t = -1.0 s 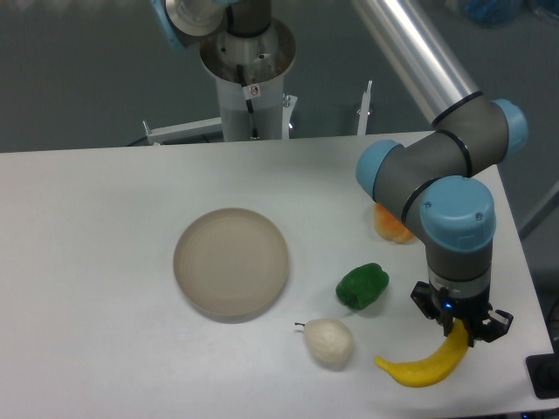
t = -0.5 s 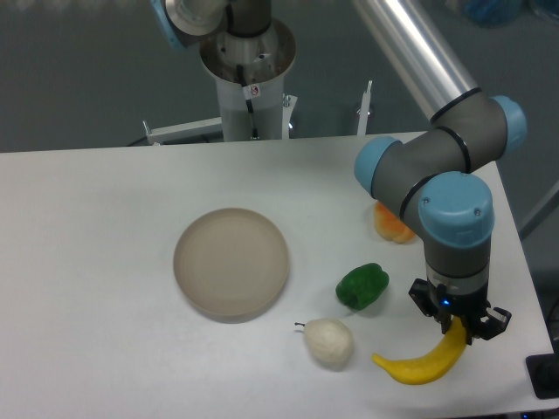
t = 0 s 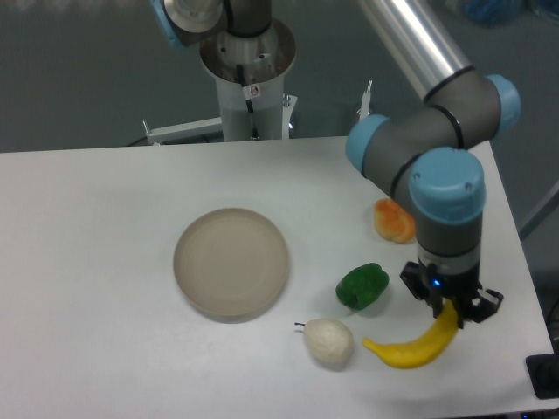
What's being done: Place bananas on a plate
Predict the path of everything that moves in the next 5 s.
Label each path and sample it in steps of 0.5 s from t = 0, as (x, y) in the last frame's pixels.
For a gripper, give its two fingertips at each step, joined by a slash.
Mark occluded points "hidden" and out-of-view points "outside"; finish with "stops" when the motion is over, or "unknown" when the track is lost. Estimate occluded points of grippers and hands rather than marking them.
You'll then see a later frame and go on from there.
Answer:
yellow banana: (421, 345) (380, 306) (310, 297) (242, 278) (235, 277) (228, 275) (229, 276) (232, 275) stops
gripper: (465, 325)/(445, 317) (420, 280)/(401, 273) (336, 274)/(318, 269) (275, 259)/(260, 252) (260, 259)/(245, 254) (258, 254)/(244, 249) (259, 257)/(244, 251) (260, 260)/(244, 254) (277, 263)/(235, 247) (328, 268)/(279, 258) (394, 264)/(345, 245)

